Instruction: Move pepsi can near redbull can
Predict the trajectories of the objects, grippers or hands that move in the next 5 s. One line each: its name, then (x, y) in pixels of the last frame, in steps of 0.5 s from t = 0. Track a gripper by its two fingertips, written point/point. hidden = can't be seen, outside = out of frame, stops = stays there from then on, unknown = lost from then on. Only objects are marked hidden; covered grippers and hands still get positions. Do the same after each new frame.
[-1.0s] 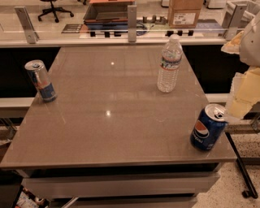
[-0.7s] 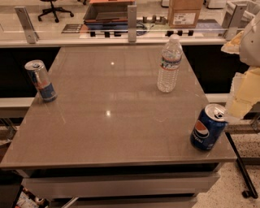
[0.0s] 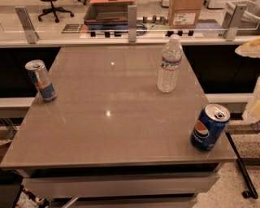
robot gripper: (236, 51)/(246, 119) (244, 60)/(257, 132) (249, 68)/(258, 142) (245, 69)/(250, 138) (234, 67)/(234, 133) (227, 76)/(229, 141) (223, 86)/(223, 150) (212, 92)/(213, 142) (204, 100)/(203, 128) (203, 101)/(202, 128) (201, 101)/(201, 128)

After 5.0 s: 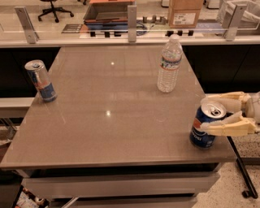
blue pepsi can: (208, 124) (187, 115) (167, 105) (146, 96) (124, 88) (107, 83) (90, 85) (77, 88) (67, 89) stops
robot gripper: (201, 101)/(201, 128) (182, 92)/(178, 116) (163, 82)/(155, 105) (142, 74)/(133, 95) (121, 66)/(111, 86) (104, 63)/(93, 81) (87, 65)/(76, 83) (72, 67)/(61, 86) (63, 69)/(51, 88) stops

